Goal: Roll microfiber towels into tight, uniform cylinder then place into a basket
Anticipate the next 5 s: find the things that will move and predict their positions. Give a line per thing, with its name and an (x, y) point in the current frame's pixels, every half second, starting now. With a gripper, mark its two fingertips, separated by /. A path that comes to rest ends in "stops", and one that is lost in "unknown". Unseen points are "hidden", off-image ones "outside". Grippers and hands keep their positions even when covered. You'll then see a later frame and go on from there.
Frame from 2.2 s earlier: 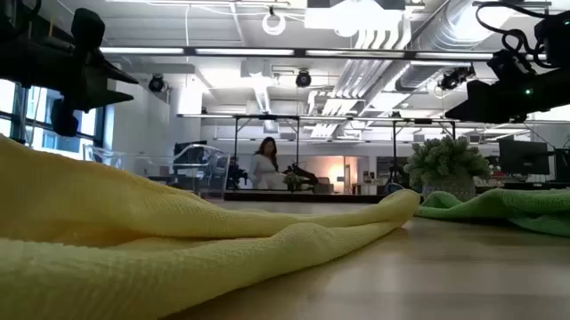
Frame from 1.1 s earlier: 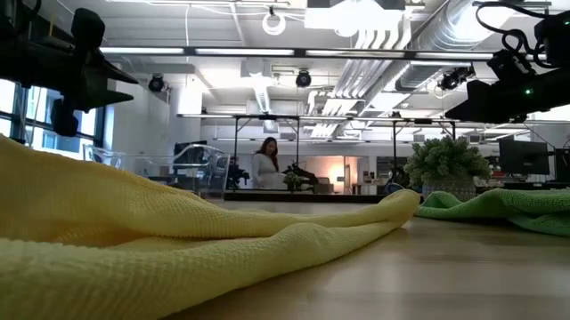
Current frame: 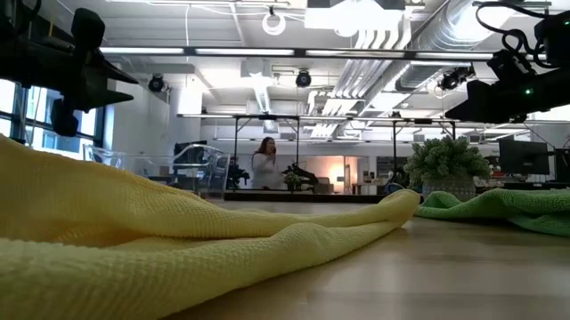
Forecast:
left gripper: (139, 83)/(134, 98) (139, 83)/(134, 98) (139, 83)/(134, 98) (139, 83)/(134, 98) (139, 83)/(134, 98) (139, 76)/(135, 92) (139, 52)/(138, 68) outside outside outside (265, 31)/(260, 43)
right gripper: (444, 115)/(448, 116) (444, 115)/(448, 116) (444, 115)/(448, 116) (444, 115)/(448, 116) (444, 115)/(448, 116) (444, 115)/(448, 116) (444, 115)/(448, 116) (444, 115)/(448, 116) (444, 115)/(448, 116) (443, 100)/(445, 104) (443, 68)/(443, 78)

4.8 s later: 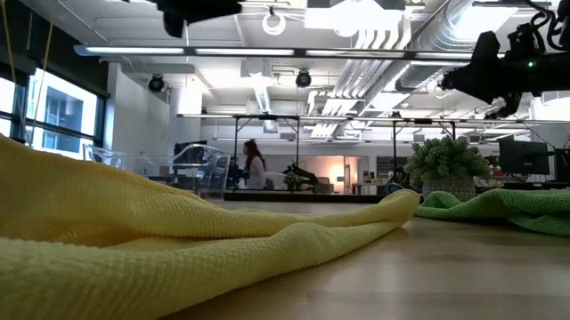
yellow microfiber towel: (151, 233) (151, 233) (184, 225) (217, 217) (249, 210) (249, 210) (249, 210) (249, 211) (249, 211) (251, 204) (253, 194)
left gripper: (245, 0)/(241, 10) (295, 78)/(289, 93) (303, 113)/(294, 124) (310, 147)/(300, 154) (318, 181)/(305, 184) (263, 180)/(261, 182) (208, 179)/(217, 180) (177, 184)/(192, 182) (182, 197)/(194, 190) (203, 171)/(213, 165) (228, 136)/(236, 131)
right gripper: (442, 77)/(441, 85) (444, 54)/(446, 68) (449, 39)/(448, 52) (453, 23)/(450, 37) (457, 7)/(452, 22) (436, 10)/(431, 25) (414, 13)/(410, 27) (401, 15)/(397, 29) (401, 18)/(396, 32) (379, 44)/(373, 57) (353, 75)/(345, 88)

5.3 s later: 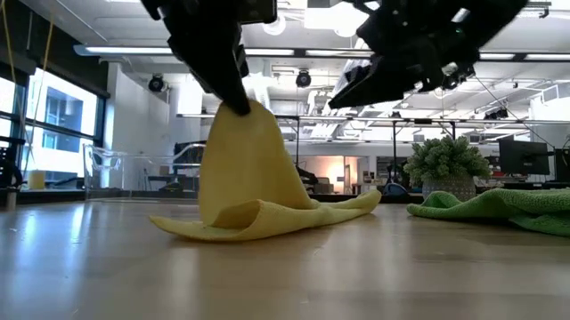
yellow microfiber towel: (254, 188) (252, 182) (250, 178) (249, 178) (249, 178) (250, 177) (253, 177) (259, 176) (270, 175) stops
left gripper: (243, 116)/(249, 111) (235, 99)/(242, 95) (229, 89)/(236, 85) (229, 89)/(236, 85) (230, 90)/(236, 85) (230, 90)/(236, 86) (230, 91)/(236, 86) (232, 92)/(238, 87) (237, 95)/(243, 90) (229, 96)/(236, 92) (223, 97)/(230, 93)
right gripper: (337, 94)/(329, 107) (324, 149)/(328, 158) (324, 190)/(337, 196) (335, 196)/(350, 201) (342, 197)/(356, 202) (346, 197)/(357, 201) (351, 197)/(358, 199) (353, 190)/(358, 192) (353, 174)/(358, 177) (361, 172)/(366, 176) (356, 162)/(360, 166)

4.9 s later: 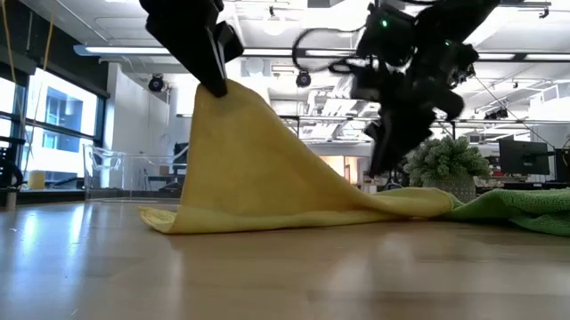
yellow microfiber towel: (269, 180) (272, 180) (273, 178) (273, 176) (278, 174) (290, 173) (289, 173) (289, 173) (293, 172) (299, 171) (301, 171)
left gripper: (220, 97)/(227, 92) (235, 99)/(241, 94) (247, 95)/(253, 90) (250, 89)/(255, 85) (241, 87)/(247, 82) (228, 92)/(234, 87) (226, 92)/(232, 86) (228, 91)/(234, 86) stops
right gripper: (369, 174)/(374, 177) (307, 112)/(303, 124) (296, 135)/(304, 149) (332, 165)/(346, 177) (400, 187)/(418, 187) (457, 171)/(478, 151) (452, 164)/(475, 156) (384, 170)/(401, 171) (406, 179)/(423, 183) (445, 188)/(461, 195) (444, 179)/(450, 185)

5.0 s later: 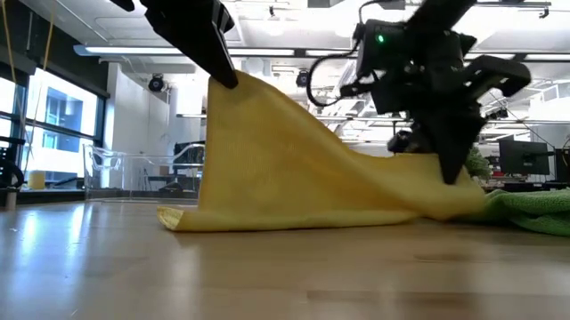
yellow microfiber towel: (301, 171) (298, 154) (272, 135) (263, 128) (258, 123) (252, 117) (249, 128) (249, 163) (275, 176) (271, 189) (267, 196)
left gripper: (232, 89)/(238, 84) (237, 52)/(242, 48) (217, 31)/(222, 27) (205, 36)/(210, 32) (197, 34)/(203, 30) (192, 24)/(197, 20) (179, 45)/(185, 40) (154, 109)/(163, 104) (142, 149)/(153, 143) (151, 163)/(159, 158) (176, 164)/(183, 159)
right gripper: (444, 179)/(450, 185) (415, 127)/(419, 132) (359, 76)/(361, 82) (341, 60)/(341, 65) (333, 51)/(333, 56) (327, 40)/(325, 45) (339, 58)/(338, 63) (380, 117)/(381, 124) (424, 124)/(430, 131) (399, 165)/(404, 172) (364, 184)/(369, 191)

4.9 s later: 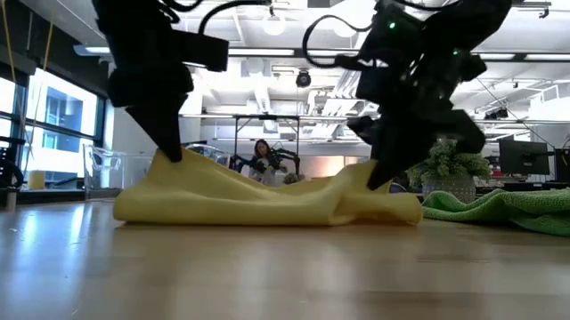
yellow microfiber towel: (267, 196) (267, 199) (266, 199) (267, 201) (268, 204) (274, 207) (284, 207) (285, 209) (273, 210) (261, 212) (249, 213)
left gripper: (175, 163)/(182, 158) (182, 168)/(188, 164) (186, 171)/(191, 167) (182, 173)/(187, 169) (176, 176)/(181, 171) (173, 176)/(179, 171) (177, 187)/(184, 183) (173, 207)/(185, 205) (168, 211)/(181, 207) (179, 210)/(191, 207) (191, 210)/(202, 207)
right gripper: (366, 184)/(371, 190) (353, 186)/(358, 192) (350, 184)/(355, 191) (354, 184)/(360, 189) (359, 185)/(366, 188) (374, 194)/(384, 197) (387, 207)/(399, 209) (381, 206)/(391, 209) (369, 207)/(379, 210) (340, 202)/(348, 205) (311, 196)/(317, 200)

